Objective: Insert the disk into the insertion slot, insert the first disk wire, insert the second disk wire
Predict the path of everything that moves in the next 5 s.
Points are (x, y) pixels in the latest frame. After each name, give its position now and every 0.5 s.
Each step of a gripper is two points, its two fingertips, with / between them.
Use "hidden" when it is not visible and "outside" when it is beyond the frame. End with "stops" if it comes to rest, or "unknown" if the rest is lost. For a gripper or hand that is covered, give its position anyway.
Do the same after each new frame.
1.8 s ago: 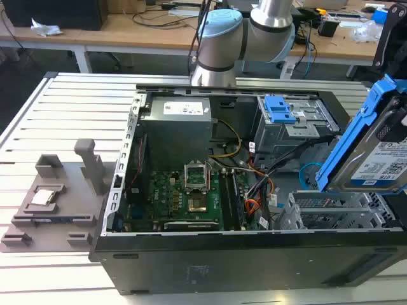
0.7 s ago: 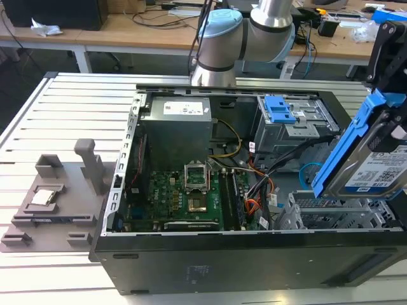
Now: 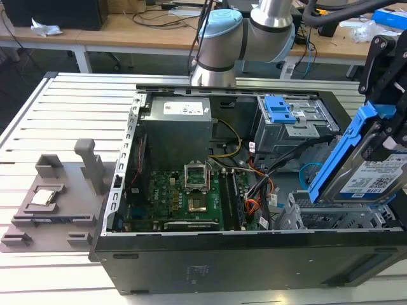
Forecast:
hard disk in blue caddy: (378, 159) (376, 161) (373, 160) (370, 156) (364, 158) (358, 162) (353, 168) (349, 173) (347, 175) (346, 178) (344, 181)
gripper: (361, 136)/(372, 153) (359, 139)/(370, 156) (357, 140)/(369, 157) (354, 135)/(364, 151) (347, 137)/(358, 153) (343, 141)/(353, 157) (339, 147)/(348, 163) (336, 152)/(345, 168) (335, 154)/(343, 170) (333, 158)/(341, 173) (330, 161)/(339, 177)

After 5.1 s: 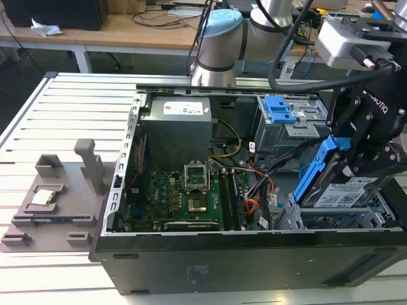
hard disk in blue caddy: (343, 182) (342, 184) (341, 186) (341, 186) (326, 210) (317, 224) stops
gripper: (330, 162)/(338, 177) (328, 165)/(336, 181) (328, 165)/(336, 181) (328, 165)/(336, 181) (327, 163)/(337, 183) (329, 168)/(334, 179) (331, 173)/(332, 174) (331, 173)/(332, 174) (335, 173)/(335, 173) (343, 171)/(344, 172) (346, 171)/(347, 171)

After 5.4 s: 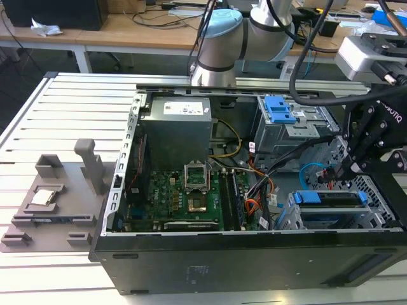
gripper: (346, 174)/(346, 174) (346, 176)/(347, 177) (350, 176)/(350, 177) (350, 176)/(350, 177) (347, 171)/(354, 182) (341, 159)/(349, 173) (343, 158)/(351, 172) (344, 161)/(351, 175) (342, 165)/(350, 178) (342, 166)/(349, 178) (344, 170)/(347, 174)

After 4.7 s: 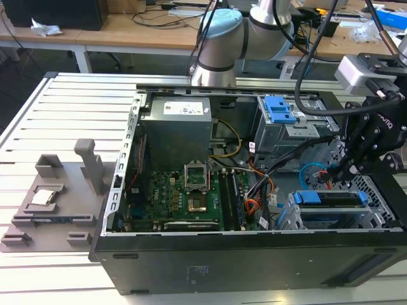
red power wire with black connector: (326, 179) (327, 179) (331, 182) (333, 184) stops
gripper: (343, 168)/(348, 177) (344, 171)/(347, 174) (346, 174)/(349, 178) (351, 181)/(354, 185) (350, 183)/(352, 187) (349, 184)/(351, 188) (348, 185)/(351, 189) (348, 187)/(350, 191) (347, 188)/(349, 192) (348, 183)/(353, 191) (355, 172)/(359, 178)

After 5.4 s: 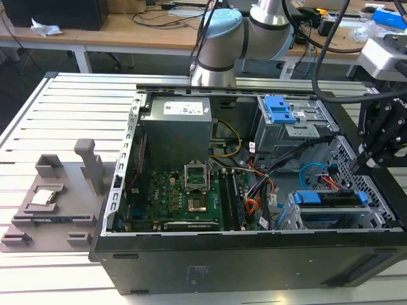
gripper: (361, 168)/(361, 168) (361, 168)/(362, 168) (361, 168)/(362, 168) (359, 164)/(364, 172) (358, 163)/(366, 174) (356, 162)/(365, 173) (345, 157)/(354, 167) (333, 160)/(342, 170) (329, 164)/(337, 174) (329, 165)/(337, 173) (332, 168)/(335, 171)

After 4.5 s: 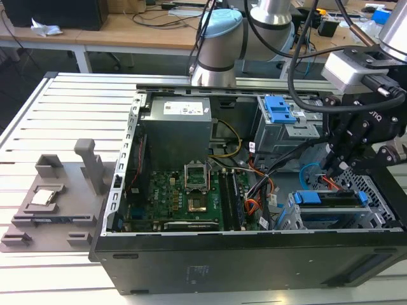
gripper: (329, 165)/(337, 173) (332, 168)/(335, 171) (336, 179)/(339, 182) (334, 181)/(337, 184) (335, 183)/(337, 187) stops

